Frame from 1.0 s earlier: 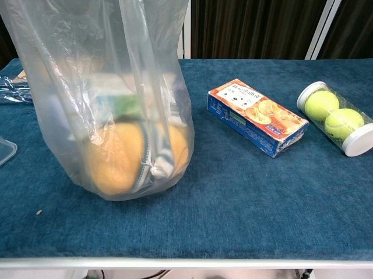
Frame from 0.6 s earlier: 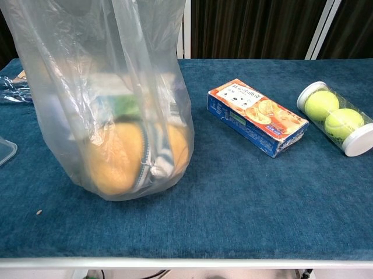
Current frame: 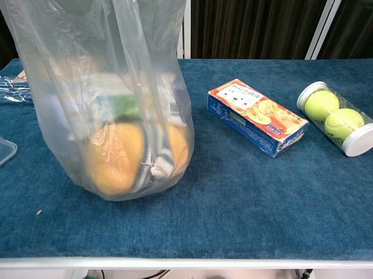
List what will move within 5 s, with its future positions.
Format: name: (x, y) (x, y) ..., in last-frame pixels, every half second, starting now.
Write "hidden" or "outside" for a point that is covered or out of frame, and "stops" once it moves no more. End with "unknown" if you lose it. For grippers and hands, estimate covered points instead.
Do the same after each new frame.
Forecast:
translucent plastic bag filled with items: (106, 91) (107, 91) (106, 91) (107, 91) (111, 90) (115, 91) (114, 87) (104, 81) (130, 73) (145, 73) (143, 93)

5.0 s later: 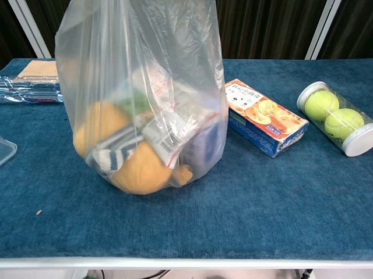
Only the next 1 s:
translucent plastic bag filled with items: (143, 93) (139, 83) (131, 60)

